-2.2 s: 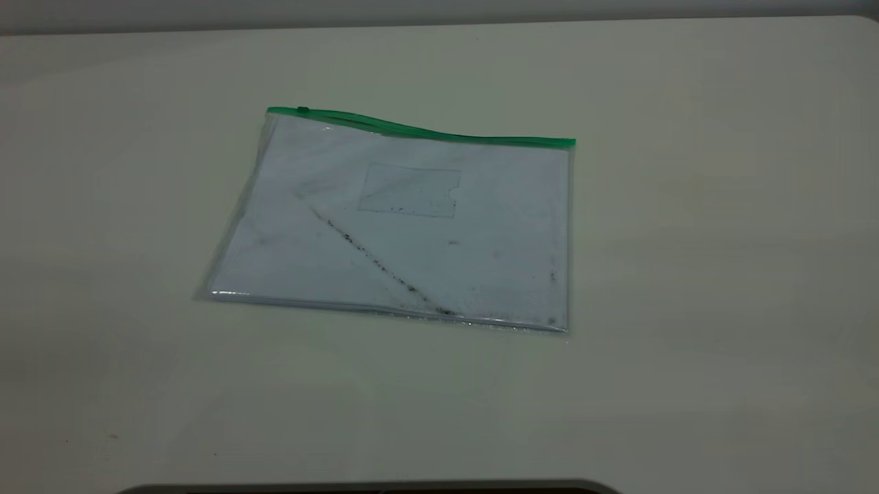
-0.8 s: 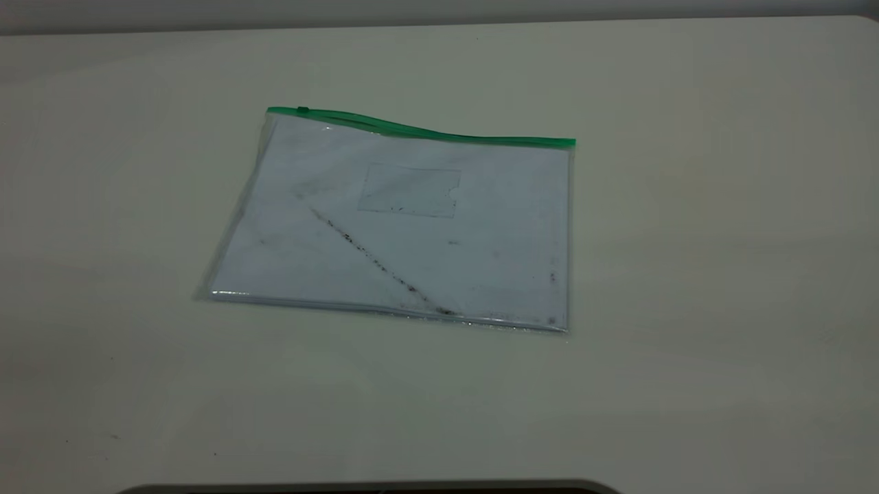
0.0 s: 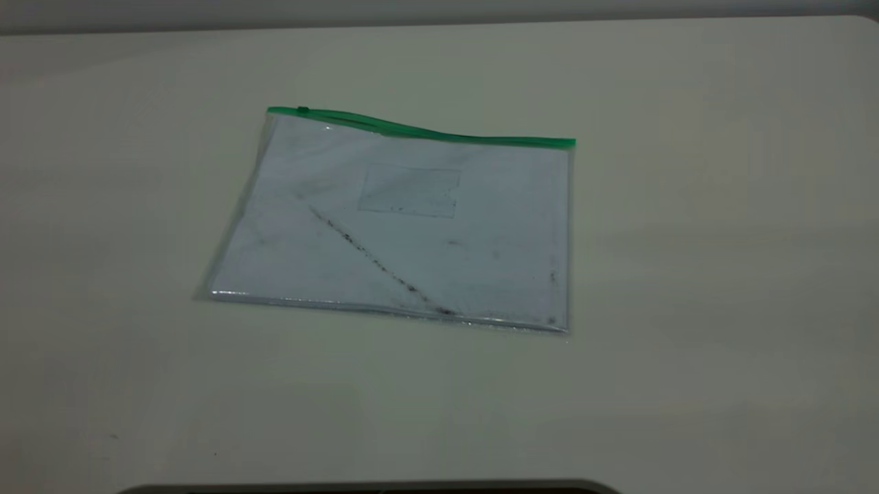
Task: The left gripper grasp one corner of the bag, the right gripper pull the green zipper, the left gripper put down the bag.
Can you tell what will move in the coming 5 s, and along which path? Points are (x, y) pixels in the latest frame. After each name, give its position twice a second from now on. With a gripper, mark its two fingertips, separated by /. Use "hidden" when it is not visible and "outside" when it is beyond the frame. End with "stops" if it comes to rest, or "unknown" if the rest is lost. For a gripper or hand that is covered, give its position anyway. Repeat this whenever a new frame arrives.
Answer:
clear plastic document bag with green zipper: (401, 221) (401, 221) (401, 221) (401, 221) (401, 221) (401, 221) (406, 222) (417, 214) (419, 181) (423, 175) (469, 234)
robot's left gripper: outside outside outside (135, 56)/(183, 46) (223, 116)/(264, 111) (240, 144)/(279, 140) (279, 138)/(313, 131) (320, 121)/(323, 121) (341, 37)/(340, 38) (374, 40)/(372, 43) (455, 84)/(453, 87)
robot's right gripper: outside outside outside outside outside outside outside outside outside (799, 26)/(856, 8) (711, 12)/outside

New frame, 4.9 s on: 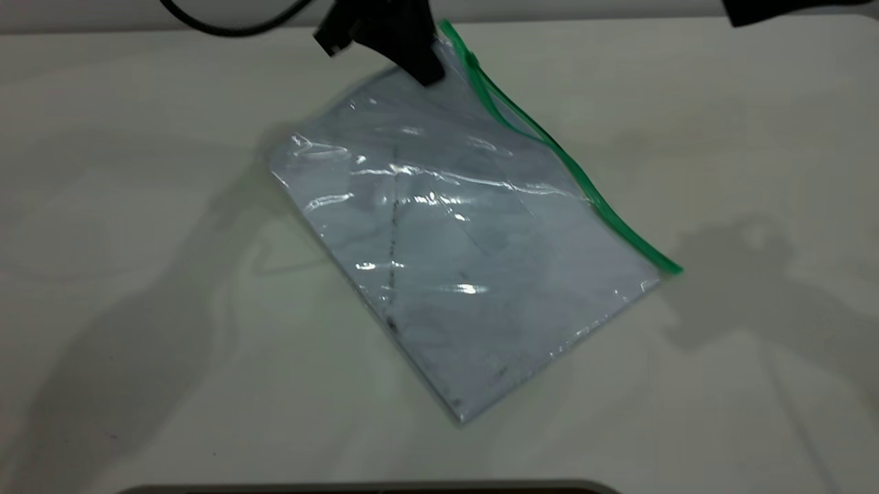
clear plastic document bag with green zipper: (464, 231) (485, 246) (505, 258) (507, 257) (508, 255) (510, 254) (514, 253) (518, 253) (519, 254) (518, 243) (515, 226)
robot's left gripper: (443, 76)/(440, 79) (479, 93)/(476, 96) (510, 93)/(507, 97) (513, 91)/(510, 95) (518, 86)/(515, 90) (525, 81)/(521, 85) (528, 78)/(525, 82) (536, 73)/(533, 77) (538, 74)/(534, 78) (540, 61)/(537, 66) (526, 39)/(523, 43)
robot's right gripper: (730, 6)/outside (649, 19)/(684, 2) (550, 56)/(577, 38) (531, 79)/(564, 62) (528, 67)/(563, 53) (530, 65)/(561, 55) (536, 62)/(553, 57) (540, 61)/(549, 58) (547, 62)/(549, 61) (550, 61)/(552, 60) (556, 62)/(558, 61)

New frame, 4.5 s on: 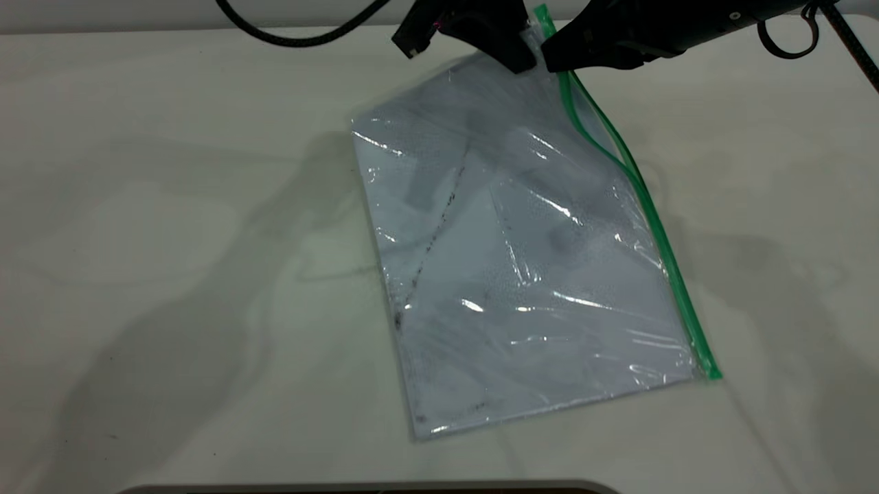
clear plastic document bag with green zipper: (518, 243) (515, 226) (511, 210) (506, 198) (499, 189) (487, 174) (474, 162) (457, 156) (444, 155) (439, 159) (429, 176)
robot's left gripper: (539, 60)/(536, 64) (526, 38)/(523, 42) (516, 27)/(514, 31) (516, 16)/(514, 20) (497, 7)/(495, 11) outside outside outside outside outside (404, 6)/(401, 18)
robot's right gripper: (550, 60)/(552, 60) (556, 62)/(558, 61) (566, 70)/(568, 69) (584, 117)/(587, 116) (607, 158)/(610, 156) (614, 167)/(617, 166) (622, 176)/(625, 174) (624, 184)/(627, 183) (630, 198)/(634, 197) (638, 212)/(648, 210) (634, 209)/(689, 198)

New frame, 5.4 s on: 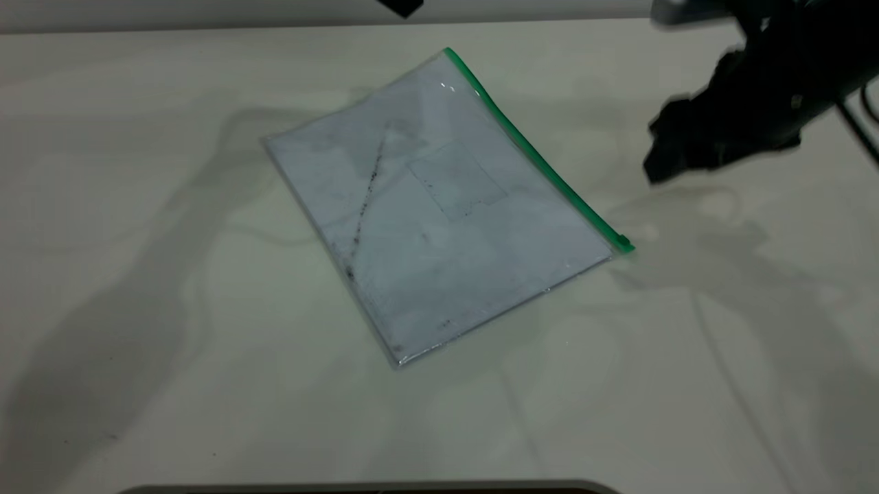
robot's left gripper: outside/(418, 11) outside outside outside outside outside outside outside outside outside outside
robot's right gripper: (646, 179)/(698, 167) outside outside outside outside outside outside outside stops

